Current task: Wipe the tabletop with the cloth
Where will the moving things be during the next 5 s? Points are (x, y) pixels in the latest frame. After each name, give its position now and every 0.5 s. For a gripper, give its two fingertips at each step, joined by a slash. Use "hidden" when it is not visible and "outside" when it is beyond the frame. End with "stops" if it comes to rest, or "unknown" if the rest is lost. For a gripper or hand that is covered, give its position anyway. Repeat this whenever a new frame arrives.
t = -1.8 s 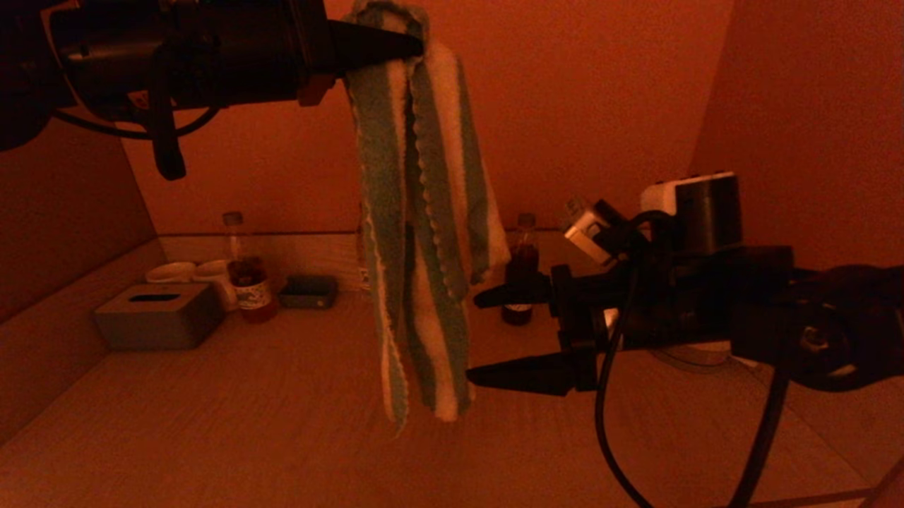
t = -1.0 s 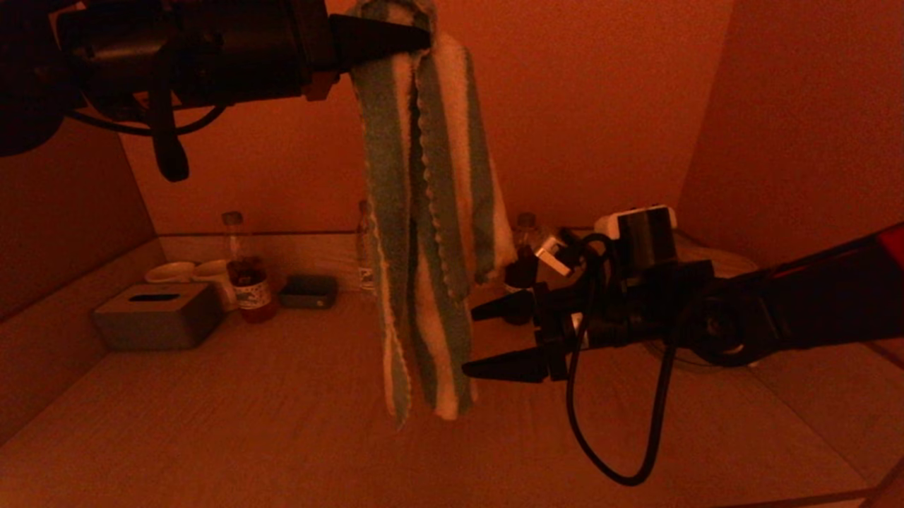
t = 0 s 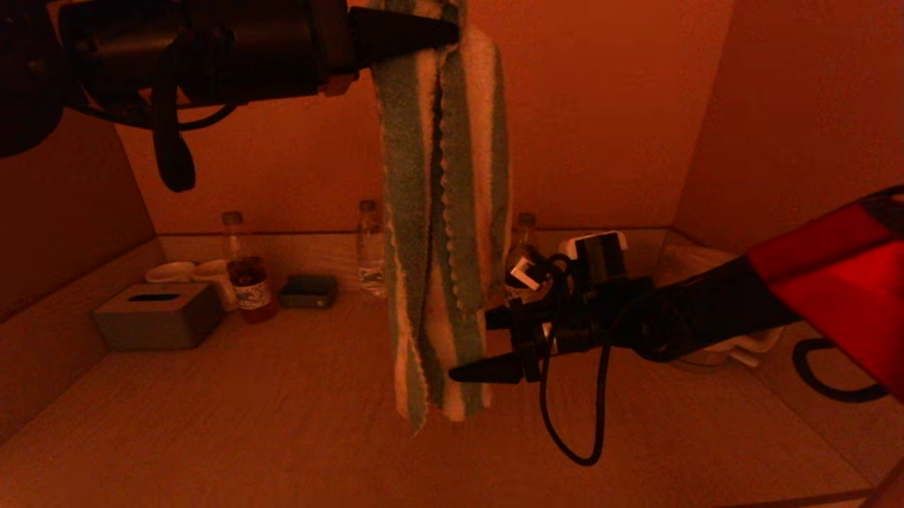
green and white striped cloth: (444, 210) (452, 213) (454, 213) (452, 212) (446, 238) (444, 266) (458, 273) (472, 279) (502, 292) (554, 313) (567, 313)
robot's left gripper: (455, 32)/(458, 30) (466, 27)/(470, 24) (467, 31)/(470, 29) (465, 37)/(469, 34) (388, 56)/(391, 55) (367, 147)/(370, 147) (366, 206)/(369, 206) (362, 218)/(387, 221) (359, 232)/(397, 244) (324, 215)/(371, 234) (291, 201)/(343, 218)
robot's right gripper: (444, 373)/(449, 323) (450, 385)/(450, 329) (457, 361)/(457, 337) (460, 347)/(460, 346) (496, 313)/(496, 313) (539, 238)/(539, 238) (567, 209)/(567, 209) (565, 216)/(565, 216) (568, 213)/(568, 213) (583, 200)/(583, 200) (579, 194)/(579, 194)

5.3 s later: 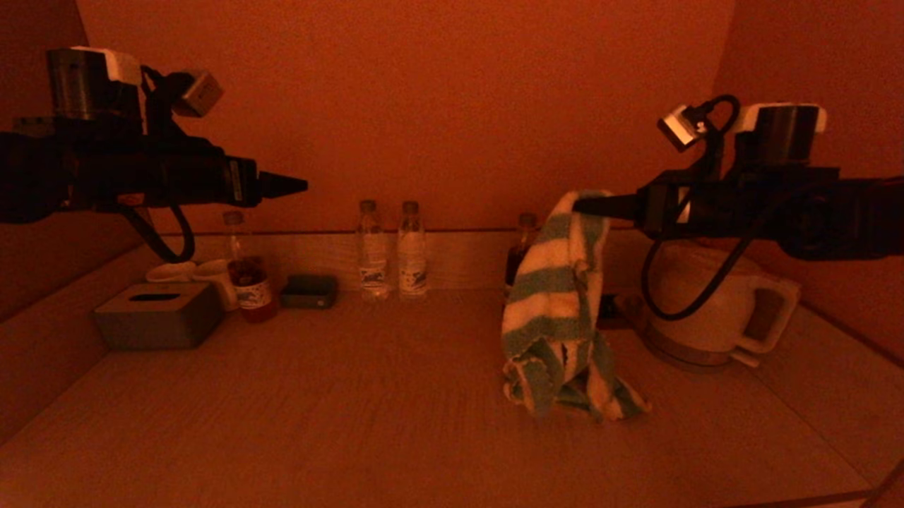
green and white striped cloth: (562, 313) (538, 333) (544, 332) (547, 334) (548, 343) (551, 347) (552, 350) (552, 351) (552, 360) (551, 369) (551, 377)
robot's left gripper: (250, 169)/(307, 178) (110, 143)/(187, 133) (87, 166)/(145, 155) (59, 197)/(61, 196) outside/(1, 264) outside outside outside outside outside outside
robot's right gripper: (565, 198)/(565, 198) (523, 225)/(523, 225) (537, 223)/(537, 223) (541, 226)/(541, 226) (541, 241)/(541, 241) (546, 247)/(546, 247) (552, 250)/(553, 251) (551, 249)/(551, 249) (540, 251)/(540, 251) (516, 279)/(517, 279) (520, 311)/(521, 311)

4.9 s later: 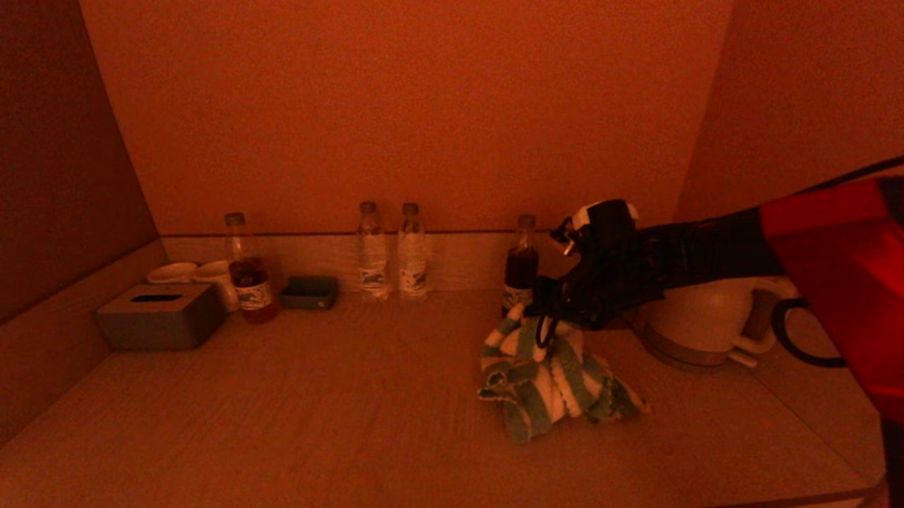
green and white striped cloth: (551, 377) (553, 380) (554, 382) (555, 384) (556, 389) (548, 384) (529, 367) (510, 351) (511, 352) (517, 359) (523, 365)
robot's right gripper: (518, 307)/(519, 308) (541, 322)/(542, 322) (553, 340)/(554, 340) (552, 341)/(553, 341) (556, 356)/(556, 356) (568, 406)/(569, 406) (546, 402)/(546, 402) (514, 359)/(515, 359) (497, 359)/(498, 359) (503, 379)/(504, 379) (568, 379)/(568, 379)

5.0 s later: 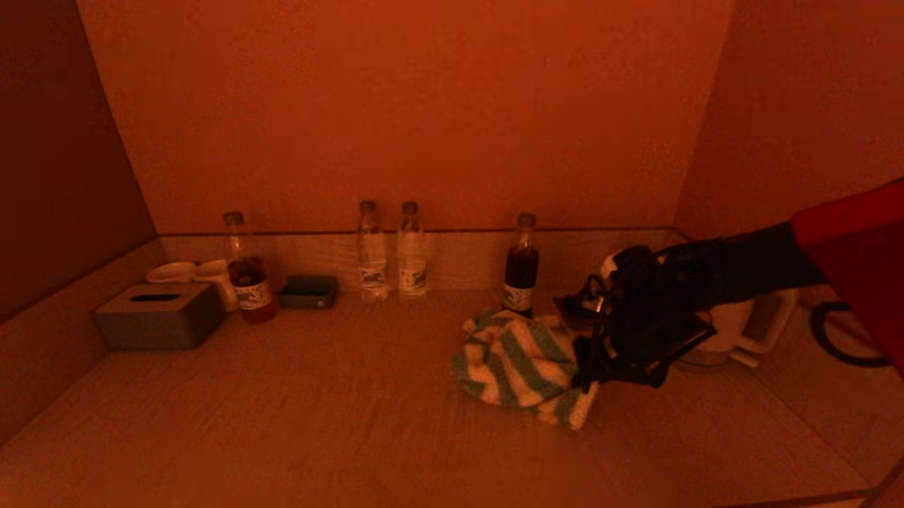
robot's right gripper: (568, 379)/(568, 379) (603, 337)/(603, 337) (597, 305)/(598, 305) (556, 306)/(556, 306) (540, 303)/(540, 304) (532, 315)/(532, 315) (526, 335)/(526, 336) (537, 365)/(538, 365) (546, 340)/(546, 340) (534, 312)/(534, 313) (542, 335)/(542, 335)

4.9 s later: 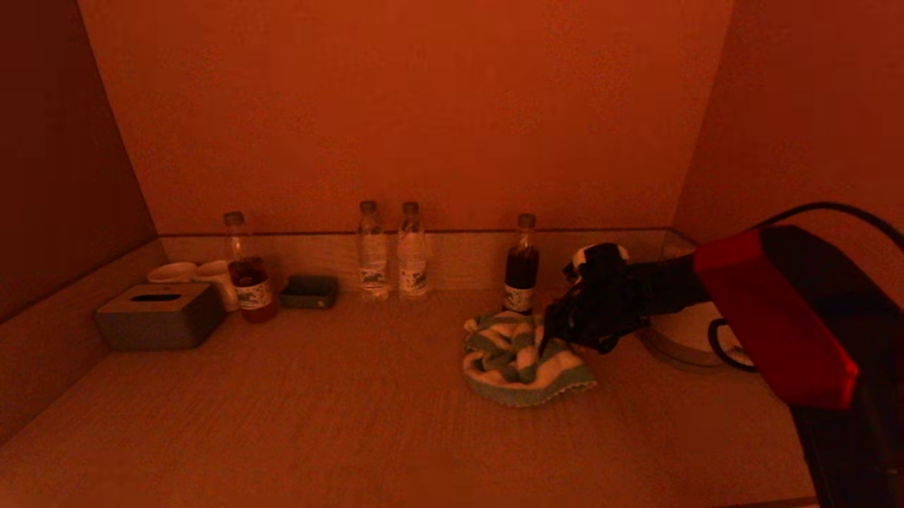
green and white striped cloth: (524, 360) (519, 360) (513, 361) (509, 361) (509, 362) (508, 363) (506, 361) (498, 365) (498, 374) (525, 368) (534, 362)
robot's right gripper: (542, 333)/(542, 333) (541, 339)/(542, 339) (516, 322)/(517, 322) (503, 323)/(503, 323) (497, 328)/(497, 329) (498, 335)/(499, 335) (489, 339)/(489, 339) (474, 349)/(474, 350) (488, 377)/(488, 377) (539, 355)/(540, 355) (542, 335)/(543, 335)

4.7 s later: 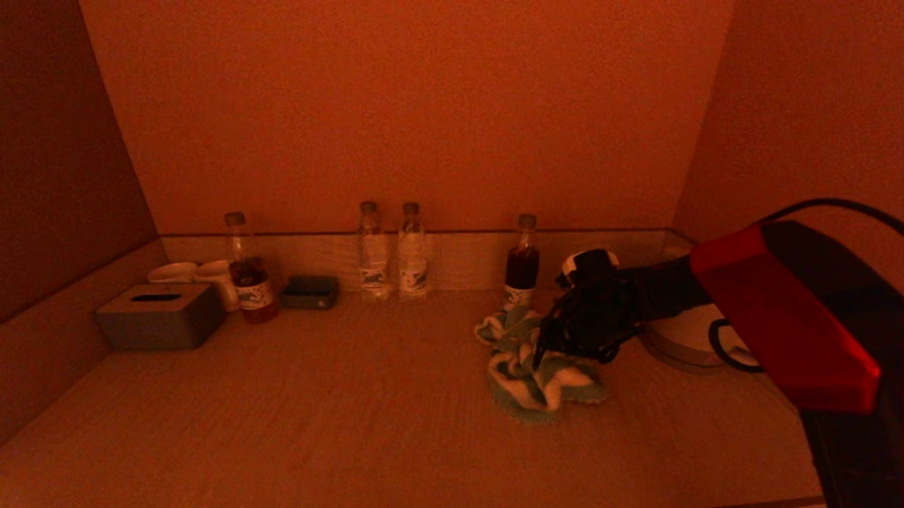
green and white striped cloth: (540, 364) (528, 361) (517, 359) (509, 363) (504, 370) (512, 374) (560, 384) (624, 396) (677, 402) (720, 404) (743, 394)
robot's right gripper: (545, 344)/(546, 344) (527, 330)/(527, 330) (493, 326)/(493, 326) (465, 335)/(466, 335) (455, 368)/(456, 368) (490, 394)/(490, 394) (603, 370)/(604, 370) (701, 329)/(702, 329) (771, 308)/(772, 308) (825, 301)/(827, 301) (860, 272)/(861, 273)

